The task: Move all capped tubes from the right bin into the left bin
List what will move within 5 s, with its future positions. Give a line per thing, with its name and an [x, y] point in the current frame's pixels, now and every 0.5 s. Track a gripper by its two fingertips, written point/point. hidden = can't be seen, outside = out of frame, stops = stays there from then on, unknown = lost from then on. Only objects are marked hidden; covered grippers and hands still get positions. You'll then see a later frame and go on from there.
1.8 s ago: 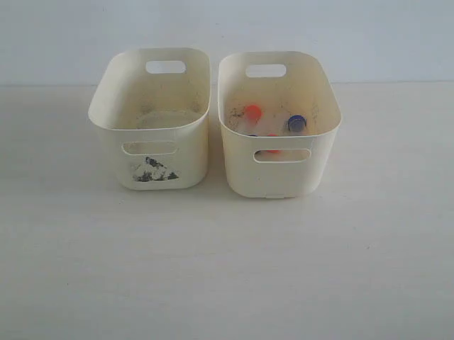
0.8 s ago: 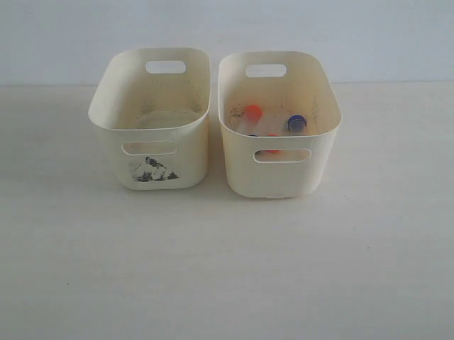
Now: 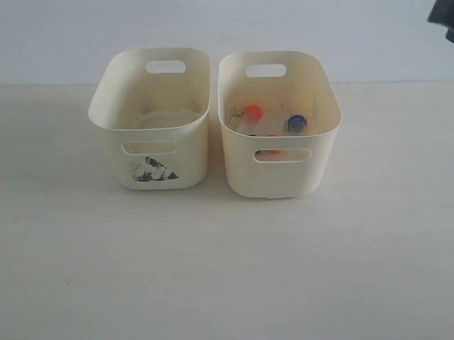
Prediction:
clear tube with orange cap: [275, 132] [275, 132] [275, 132] [275, 132] [277, 132] [279, 132] [285, 131] [288, 130] [286, 131] [250, 63] [187, 95]
clear tube with blue cap: [258, 135] [258, 135] [258, 135] [258, 135] [258, 135] [258, 135] hidden hidden hidden [268, 139] [268, 139]
clear tube with blue cap: [296, 132] [296, 132] [296, 132] [296, 132] [296, 132] [296, 132] [303, 130] [308, 130] hidden [302, 130] [303, 130]
plain cream plastic bin: [278, 124] [278, 124] [278, 124] [278, 124] [279, 124] [279, 124] [290, 125] stops
robot's right gripper: [447, 19]/[447, 19] outside [250, 54]/[250, 54] [254, 91]/[254, 91] [267, 133]/[267, 133] [253, 134]/[286, 135] [267, 132]/[297, 132] [275, 142]/[304, 140] [271, 146]/[292, 146] [250, 51]/[275, 55] [146, 60]/[175, 59]

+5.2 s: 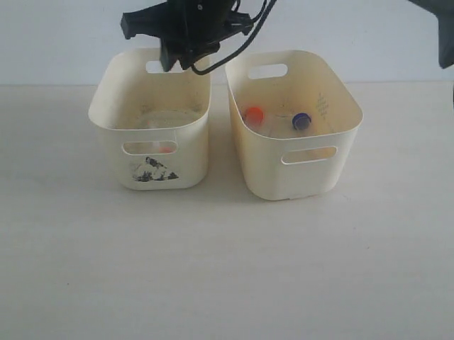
clear tube with blue cap: [268, 139] [268, 139] [268, 139] [268, 139] [268, 139] [270, 139] [262, 126] [210, 63] hidden hidden hidden
robot's right gripper: [160, 64]/[179, 63] [280, 29]/[280, 29] [286, 76]/[286, 76] [276, 111]/[276, 111] [271, 135]/[271, 135] [243, 134]/[282, 142] [256, 149]/[274, 152] [221, 46]/[241, 52] [222, 41]/[223, 41] [273, 76]/[274, 76] [260, 109]/[261, 110]

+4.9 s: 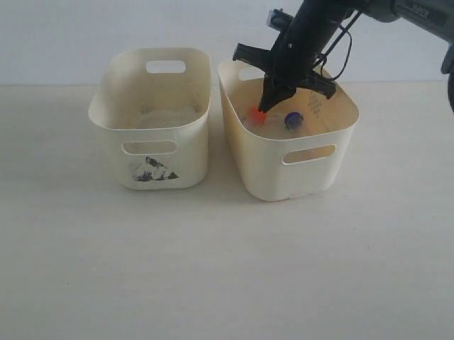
clear tube with orange cap: [253, 124] [253, 124] [253, 124] [253, 124] [263, 127] [262, 95] [209, 61] [169, 103] [159, 145] [162, 147] [163, 147]
robot's right gripper: [260, 107]/[261, 107] [265, 112]/[265, 112] [253, 119]/[254, 119] [230, 110]/[278, 128] [246, 134]/[270, 144] [244, 113]/[262, 118] [185, 31]/[205, 34] [164, 41]/[181, 42] [275, 36]/[275, 36] [292, 86]/[293, 86] [289, 108]/[290, 108]

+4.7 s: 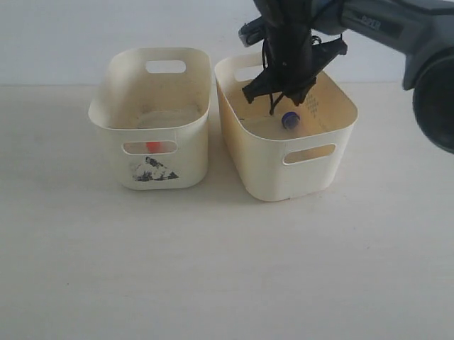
clear tube with blue cap: [294, 129] [294, 129] [294, 129] [294, 129] [296, 129] [295, 129] hidden hidden hidden [260, 74] [208, 64]
robot's right gripper: [296, 100]/[296, 99] [292, 111]/[293, 111] [281, 127]/[306, 108] [278, 131]/[309, 110] [269, 146]/[310, 123] [283, 148]/[307, 136] [286, 149]/[311, 137] [290, 146]/[306, 138] [289, 147]/[304, 139] [269, 85]/[287, 78] [158, 40]/[179, 41]

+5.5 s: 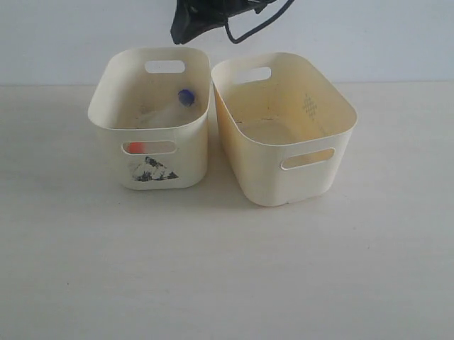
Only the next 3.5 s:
clear tube with blue cap: [174, 109] [161, 116] stops
robot's right gripper: [172, 34]/[174, 34] outside outside outside outside outside stops

